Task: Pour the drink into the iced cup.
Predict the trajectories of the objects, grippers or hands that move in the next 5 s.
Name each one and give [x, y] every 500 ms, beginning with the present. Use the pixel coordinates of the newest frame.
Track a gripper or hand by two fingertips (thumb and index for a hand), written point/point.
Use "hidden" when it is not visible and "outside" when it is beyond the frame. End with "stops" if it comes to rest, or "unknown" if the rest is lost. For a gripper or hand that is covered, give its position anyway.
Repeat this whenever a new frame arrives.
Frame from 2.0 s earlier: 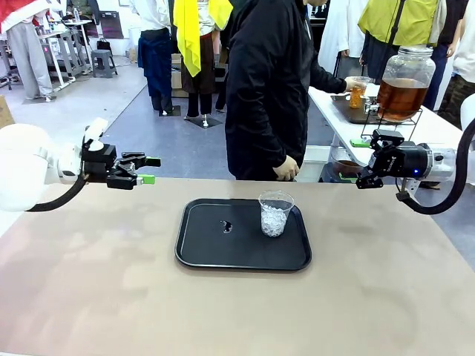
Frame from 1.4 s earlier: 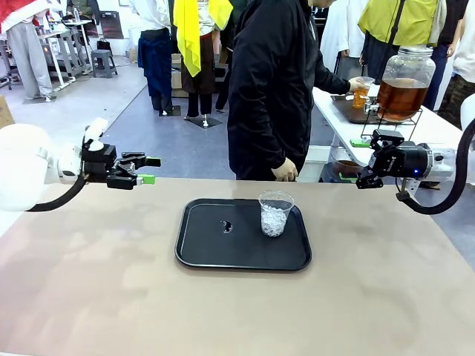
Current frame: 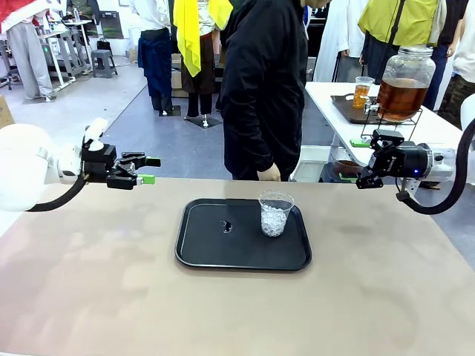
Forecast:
hand on the left: [280, 179]/[275, 185] [241, 177]/[237, 182] [250, 176]/[250, 187] [260, 176]/[264, 191] [267, 175]/[274, 194] [265, 174]/[273, 194] [263, 173]/[272, 193] [264, 171]/[273, 191] [264, 170]/[274, 189] stops
hand on the right: outside [300, 164]/[304, 168] [300, 167]/[303, 171] [299, 169]/[302, 173] [299, 172]/[302, 176] stops
robot's right gripper: [340, 177]/[346, 147] [340, 177]/[346, 147] [340, 177]/[346, 147] [340, 177]/[346, 147] [340, 177]/[346, 147] [340, 177]/[346, 147] [340, 168]/[347, 145] [340, 160]/[342, 158] [339, 161]/[342, 161] [335, 157]/[339, 168] [329, 174]/[334, 198]

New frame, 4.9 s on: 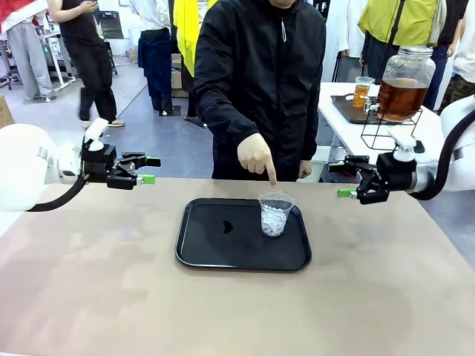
hand on the left: [265, 168]/[274, 186] [266, 168]/[275, 185] [266, 167]/[275, 184] [266, 167]/[275, 185] [265, 168]/[274, 186] [265, 170]/[274, 188] [244, 141]/[240, 144] [212, 168]/[209, 171] [209, 168]/[205, 170] [211, 176]/[207, 178] [213, 178]/[209, 182]
robot's right gripper: [329, 170]/[335, 193] [326, 182]/[331, 204] [326, 183]/[330, 205] [308, 195]/[313, 216] [302, 201]/[305, 221] [299, 201]/[301, 219] [292, 203]/[295, 221] [284, 204]/[287, 222] [278, 206]/[281, 224] [270, 209]/[273, 227] [268, 211]/[270, 223]

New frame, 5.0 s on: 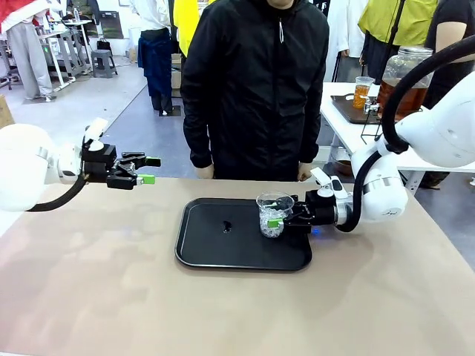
clear plastic cup with ice: [273, 214] [277, 193] [280, 159] stops
hand on the left: [213, 178]/[209, 182] [215, 178]/[210, 182] [215, 179]/[211, 183] [225, 170]/[221, 176] [250, 139]/[243, 149] [282, 108]/[269, 123] [290, 127]/[276, 138] [294, 139]/[280, 149] [294, 139]/[279, 153] [293, 139]/[278, 153] [289, 141]/[275, 153]
robot's right gripper: [268, 211]/[270, 223] [269, 193]/[271, 206] [268, 159]/[270, 170] [268, 157]/[271, 168] [268, 158]/[271, 168] [268, 158]/[271, 168] [268, 158]/[271, 168] [268, 158]/[271, 168] [268, 158]/[271, 168] [270, 157]/[272, 168] [290, 158]/[293, 171]

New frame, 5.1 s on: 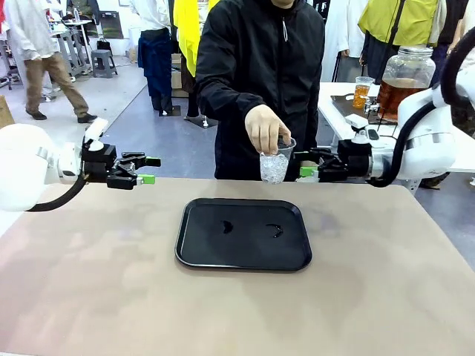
clear plastic cup with ice: [276, 159] [272, 158] [273, 159] [270, 162] [264, 159] [311, 138] [335, 128] [349, 126] [357, 128] stops
hand on the left: [289, 141]/[274, 154] [286, 140]/[270, 152] [286, 141]/[271, 153] [283, 145]/[268, 157] [274, 142]/[265, 154] [322, 124]/[322, 133] [354, 112]/[353, 122] [372, 101]/[369, 111] [374, 96]/[372, 104] [378, 94]/[376, 102] [381, 96]/[379, 104]
hand on the right: [301, 174]/[304, 177] [301, 174]/[304, 177] [300, 173]/[303, 177] [297, 172]/[300, 176] [291, 163]/[294, 167] [309, 134]/[314, 130] [330, 123]/[340, 118] [349, 124]/[361, 118] [353, 127]/[364, 119] stops
robot's right gripper: [295, 159]/[298, 173] [320, 177]/[324, 194] [327, 181]/[332, 199] stops

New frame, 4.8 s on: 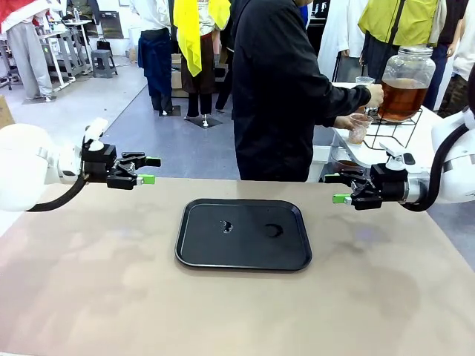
clear plastic cup with ice: [359, 128] [359, 128] [359, 128] [359, 128] [359, 128] [359, 128] [357, 129] [342, 126] [350, 100] [366, 101] [370, 105]
hand on the left: [381, 96]/[379, 104] [381, 96]/[379, 105] [381, 96]/[379, 105] [381, 96]/[379, 105] [381, 96]/[379, 104] [376, 97]/[374, 104] [372, 95]/[374, 105] [360, 110]/[363, 121] [329, 140]/[329, 150] [313, 158]/[310, 166] [308, 161]/[304, 170]
hand on the right: [354, 127]/[364, 119] [354, 127]/[364, 119] [354, 127]/[364, 119] [354, 127]/[364, 119] [354, 127]/[364, 119] [354, 127]/[364, 119] [352, 128]/[363, 119] [340, 122]/[350, 114] [350, 98]/[357, 90] [368, 97]/[373, 90] [371, 102]/[376, 96]

